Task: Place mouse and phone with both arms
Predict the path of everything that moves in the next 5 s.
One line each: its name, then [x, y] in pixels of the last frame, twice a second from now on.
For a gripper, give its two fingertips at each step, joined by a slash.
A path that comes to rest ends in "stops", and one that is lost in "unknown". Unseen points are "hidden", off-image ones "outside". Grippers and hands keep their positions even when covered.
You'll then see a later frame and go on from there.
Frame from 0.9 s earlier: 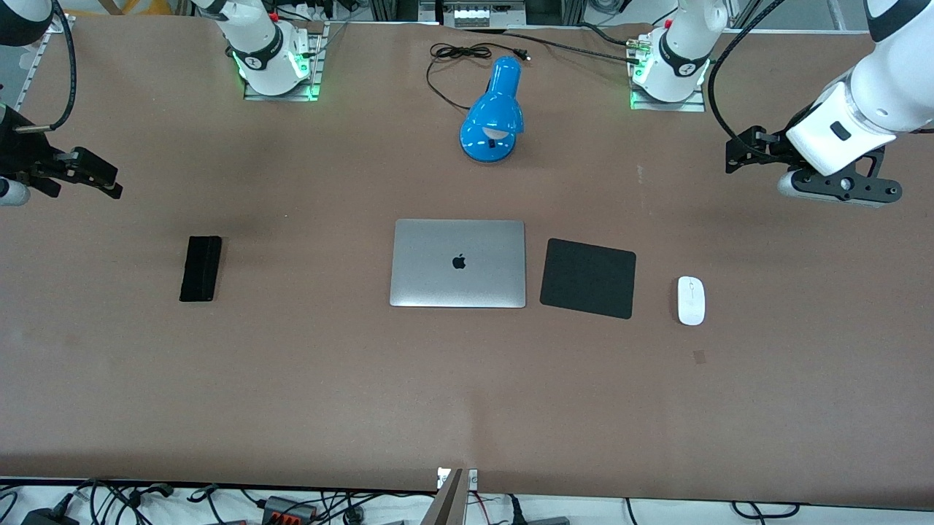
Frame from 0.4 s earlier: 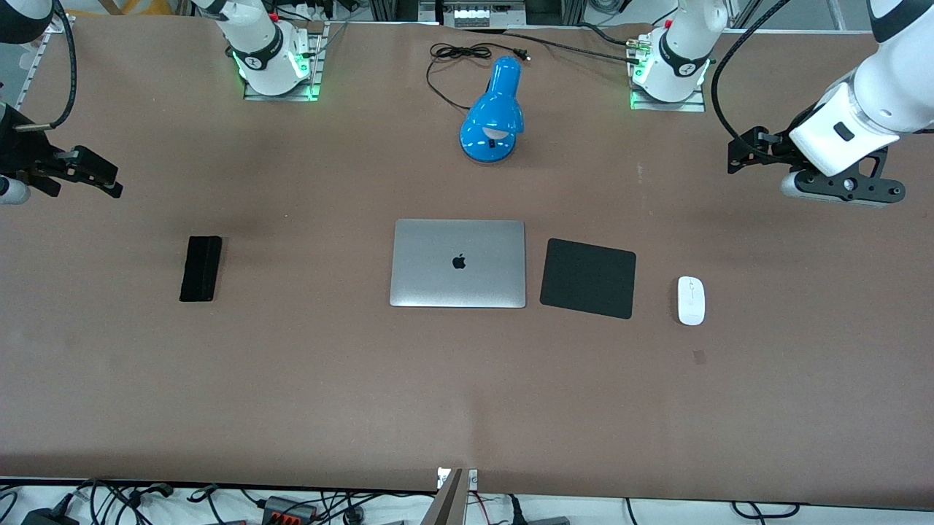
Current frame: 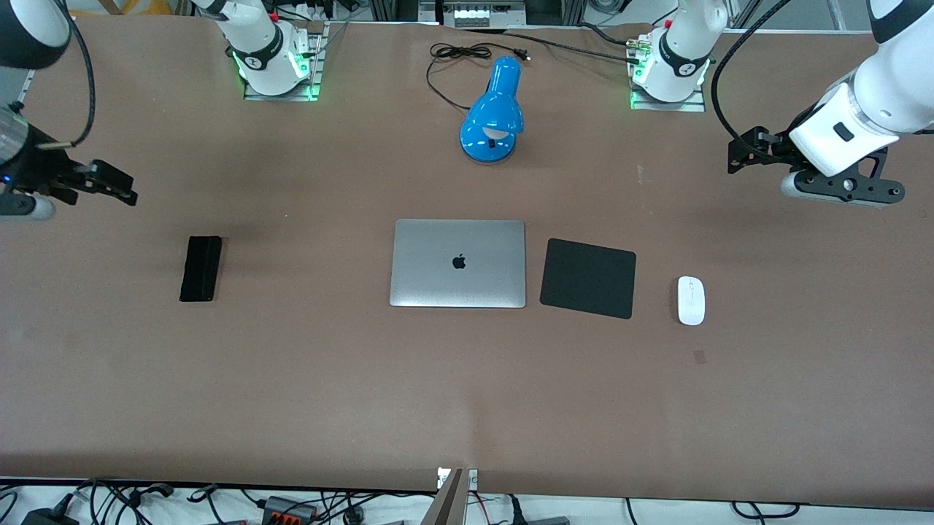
black phone: [201, 268] [201, 268] [201, 268] [201, 268] [201, 268] [201, 268] [201, 268] [220, 276] [282, 278] [343, 273] [353, 270]
white mouse: [690, 300] [690, 300] [690, 300] [690, 300] [690, 300] [686, 300] [649, 288] [612, 277] [593, 274] stops
robot's left gripper: [731, 168]/[787, 176] [724, 192]/[775, 198] [679, 275]/[717, 278] [674, 288]/[712, 293] [667, 293]/[704, 298] [672, 295]/[696, 297] [641, 283]/[665, 288] [576, 263]/[600, 269] [581, 266]/[605, 271] [583, 269]/[621, 274] [691, 253]/[738, 252]
robot's right gripper: [78, 200]/[132, 201] [123, 242]/[171, 242] [154, 268]/[196, 270] [165, 269]/[203, 273] [178, 264]/[215, 268] [183, 261]/[218, 266] [186, 262]/[218, 266] [190, 268]/[220, 271] [266, 274]/[298, 277] [324, 267]/[355, 269] [336, 264]/[366, 265]

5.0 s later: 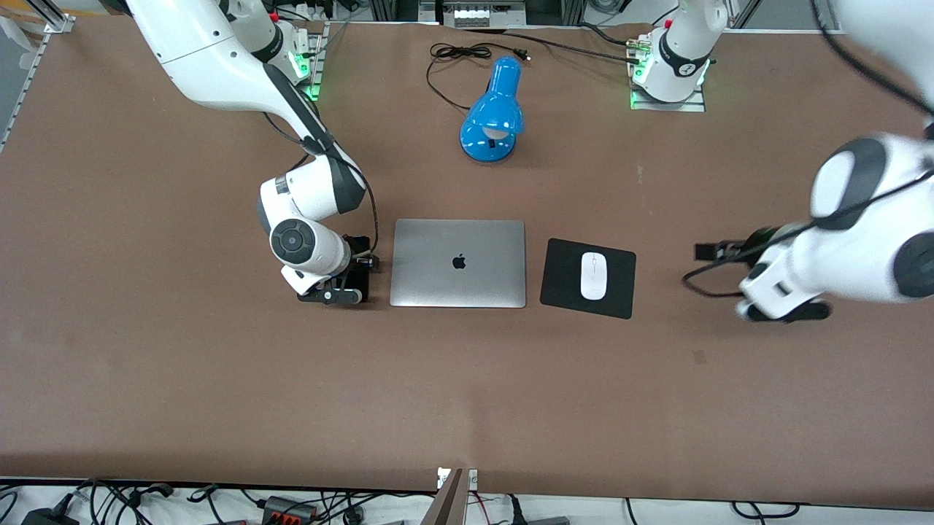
robot's left gripper: [697, 248]/[745, 247] [713, 193]/[766, 192] [727, 181]/[781, 178] [733, 176]/[788, 174] stops
robot's right gripper: [336, 264]/[366, 265] [330, 271]/[368, 273] [264, 277]/[309, 281] [160, 270]/[209, 279] [80, 264]/[134, 269] [35, 245]/[95, 248] [50, 211]/[108, 213] [55, 200]/[111, 203] stops

